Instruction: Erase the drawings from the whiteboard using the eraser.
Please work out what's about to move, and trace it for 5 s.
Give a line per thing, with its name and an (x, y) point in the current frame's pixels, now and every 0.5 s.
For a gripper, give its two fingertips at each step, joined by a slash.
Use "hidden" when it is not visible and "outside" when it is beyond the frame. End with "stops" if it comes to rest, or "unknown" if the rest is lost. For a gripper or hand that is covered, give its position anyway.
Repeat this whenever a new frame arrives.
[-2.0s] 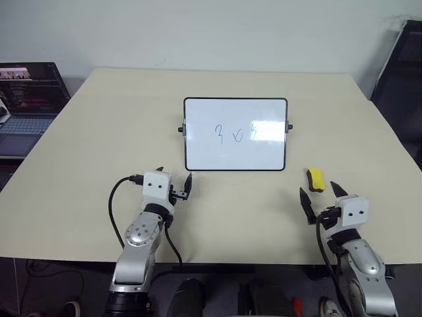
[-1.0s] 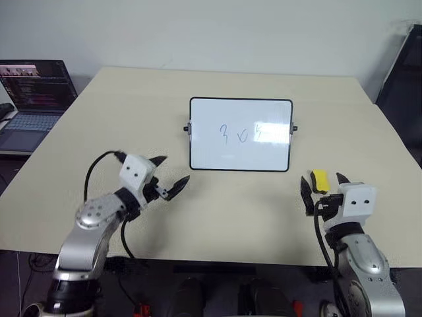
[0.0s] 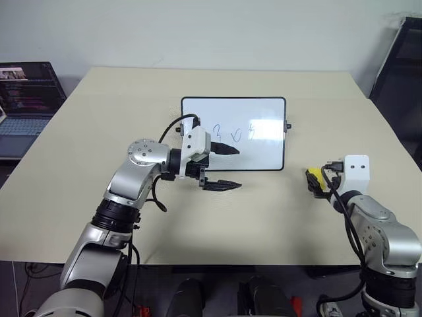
yellow and black eraser: (315, 179) (315, 179) (308, 166) (289, 135) (253, 128) (257, 130) (258, 140) (257, 142) (256, 147) (259, 149) (261, 149)
left gripper: (240, 153)/(242, 185) (242, 155)/(243, 187) (235, 150)/(241, 179) (213, 135)/(232, 156) (205, 137)/(227, 156) (202, 141)/(225, 159) (203, 141)/(225, 160) (203, 144)/(225, 162) (199, 146)/(222, 164) (185, 144)/(209, 158) (176, 139)/(200, 151)
right gripper: (306, 171)/(339, 170) (306, 177)/(333, 176) (300, 167)/(317, 165) (282, 138)/(298, 134) (248, 133)/(260, 125) (253, 135)/(264, 127) (254, 145)/(265, 136) (253, 148)/(264, 138) (253, 153)/(263, 143) (254, 154)/(265, 145) (255, 154)/(268, 146)

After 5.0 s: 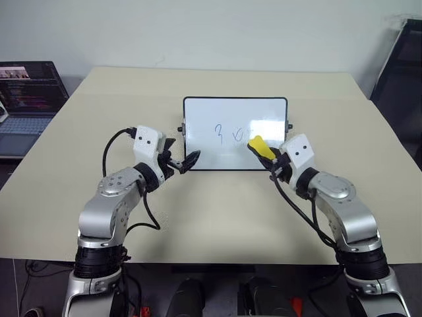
yellow and black eraser: (261, 149) (258, 142) (242, 122) (238, 143) (240, 141) (243, 142) (246, 129) (245, 142) (237, 141) (235, 145) (243, 140)
left gripper: (176, 139)/(200, 151) (177, 139)/(198, 154) (191, 137)/(210, 155) (197, 137)/(215, 156) (198, 137)/(216, 156) (198, 138)/(216, 157) (196, 143)/(214, 162) (198, 142)/(215, 161) (197, 145)/(215, 162) stops
right gripper: (255, 154)/(268, 146) (253, 148)/(265, 139) (240, 129)/(250, 118) (238, 149)/(243, 137) (240, 148)/(245, 136) (243, 149)/(247, 137) (245, 136)/(250, 124) (245, 148)/(249, 137) (237, 147)/(242, 135) (235, 152)/(239, 140) (243, 147)/(247, 135)

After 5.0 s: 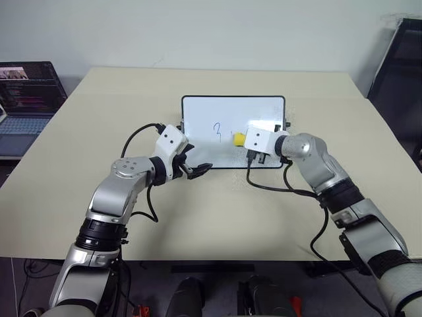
yellow and black eraser: (243, 140) (242, 143) (236, 139) (237, 138) (241, 131) (253, 144) (248, 139) (236, 140) (227, 137) (224, 131) (223, 125)
left gripper: (194, 147)/(213, 164) (195, 147)/(213, 164) (196, 146)/(215, 164) (191, 144)/(211, 161) (174, 139)/(197, 152) (167, 142)/(193, 151) (166, 134)/(193, 143) (170, 135)/(194, 147) (174, 136)/(195, 151) (177, 138)/(198, 155) (179, 139)/(200, 156)
right gripper: (243, 147)/(247, 135) (242, 150)/(246, 138) (236, 146)/(240, 134) (237, 144)/(242, 132) (238, 137)/(249, 127) (248, 149)/(261, 142) (243, 145)/(256, 138) (233, 146)/(243, 136) (226, 143)/(234, 132) (222, 137)/(229, 125) (222, 132)/(228, 120)

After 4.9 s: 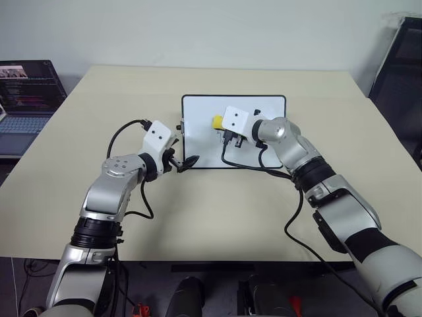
yellow and black eraser: (223, 124) (223, 132) (224, 139) (225, 139) (230, 134) (240, 139) (251, 145) (295, 162) (319, 171) (319, 177) hidden
left gripper: (179, 139)/(200, 156) (180, 139)/(200, 156) (181, 140)/(201, 156) (181, 140)/(202, 157) (182, 142)/(203, 158) (187, 141)/(208, 158) (192, 141)/(212, 158) (232, 138)/(247, 163) (273, 144)/(279, 175) (267, 151)/(273, 181) (211, 146)/(230, 164)
right gripper: (222, 130)/(228, 118) (222, 138)/(228, 126) (224, 145)/(227, 133) (226, 145)/(228, 133) (230, 141)/(234, 128) (239, 146)/(246, 134) (248, 152)/(258, 140) (290, 168)/(304, 162) (312, 174)/(328, 170) (308, 177)/(327, 173) (293, 167)/(318, 161)

